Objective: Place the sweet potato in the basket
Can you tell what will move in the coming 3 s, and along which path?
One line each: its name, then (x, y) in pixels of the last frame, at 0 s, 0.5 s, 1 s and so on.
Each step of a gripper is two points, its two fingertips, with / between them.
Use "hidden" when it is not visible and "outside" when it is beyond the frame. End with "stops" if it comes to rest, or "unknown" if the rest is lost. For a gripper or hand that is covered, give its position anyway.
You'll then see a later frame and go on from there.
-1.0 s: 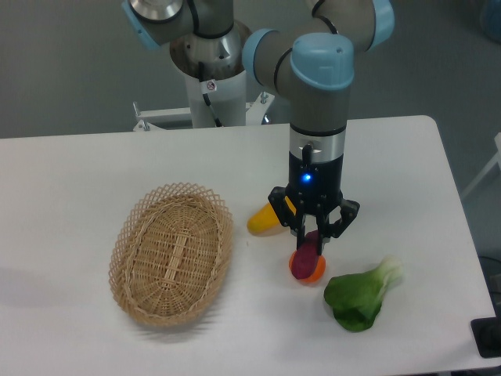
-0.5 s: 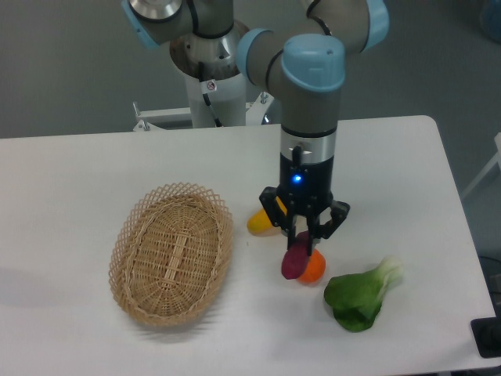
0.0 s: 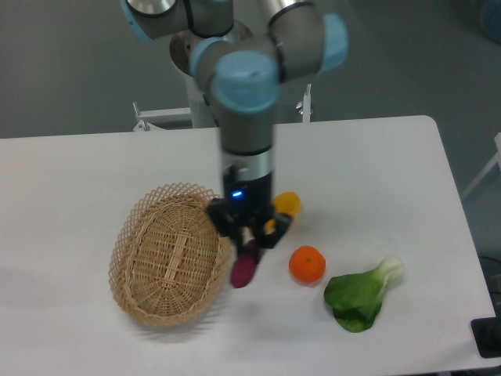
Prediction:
purple sweet potato: (246, 264) (177, 271) (168, 261) (170, 259) stops
gripper: (260, 259)/(244, 255) (186, 264)/(173, 259) (173, 260)/(163, 253) (173, 258)/(164, 250) (182, 267)/(154, 243) (202, 278)/(165, 260) (296, 244)/(252, 229)

